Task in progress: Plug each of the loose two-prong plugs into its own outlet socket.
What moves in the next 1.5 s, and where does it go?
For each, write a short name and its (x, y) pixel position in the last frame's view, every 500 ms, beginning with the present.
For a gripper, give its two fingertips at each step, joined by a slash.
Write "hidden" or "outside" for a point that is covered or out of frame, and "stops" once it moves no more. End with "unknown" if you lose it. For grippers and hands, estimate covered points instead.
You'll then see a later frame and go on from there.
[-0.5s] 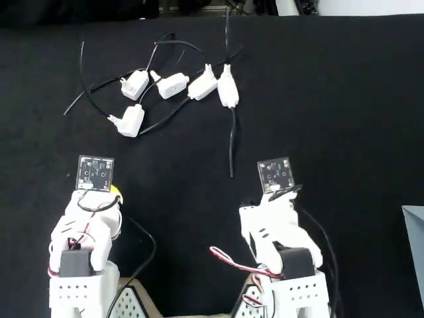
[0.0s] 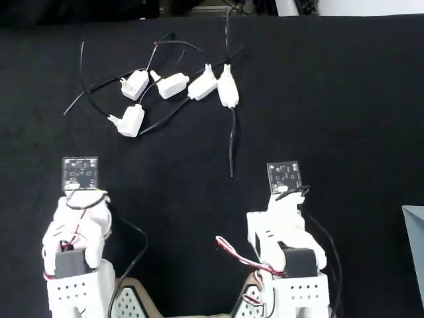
left gripper: (95, 199)/(88, 199) (89, 212)/(84, 212) (89, 216)/(85, 216) (89, 216)/(85, 216)

